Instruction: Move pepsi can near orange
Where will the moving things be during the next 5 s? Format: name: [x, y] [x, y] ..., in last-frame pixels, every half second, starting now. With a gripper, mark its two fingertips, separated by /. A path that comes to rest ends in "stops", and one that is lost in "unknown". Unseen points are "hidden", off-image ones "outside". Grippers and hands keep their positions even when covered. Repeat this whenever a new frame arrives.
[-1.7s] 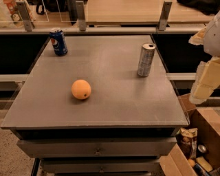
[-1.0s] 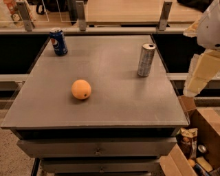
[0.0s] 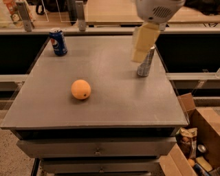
robot gripper: [136, 62]/[131, 1] [132, 60]/[130, 2] [121, 56]/[122, 3] [106, 50]/[109, 3] [89, 45]/[94, 5] [85, 45]/[92, 12] [82, 48]/[90, 17] [77, 49]/[86, 19] [73, 48]/[82, 19] [68, 51]/[78, 22] [64, 53]/[74, 25]

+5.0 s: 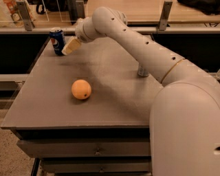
blue pepsi can: [58, 42] [58, 42] [58, 42] [57, 42] [54, 43] [58, 44] [65, 45] [70, 52] [76, 57] [74, 52] [73, 59]
robot gripper: [64, 53]/[74, 25] [60, 51]/[68, 28] [56, 49]/[63, 31] [52, 47]/[58, 34] [50, 47]/[55, 36] [53, 49]/[59, 36] [60, 50]/[66, 37] [66, 58]/[72, 44] [71, 64]/[78, 48] [71, 59]/[76, 43] [75, 67]/[73, 41]

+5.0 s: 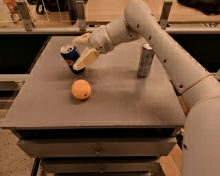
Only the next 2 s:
blue pepsi can: [73, 59] [74, 63] stops
robot gripper: [75, 67]/[73, 41] [84, 79]/[73, 47] [87, 83]/[73, 48] [85, 82]/[73, 47] [83, 80]/[72, 44]

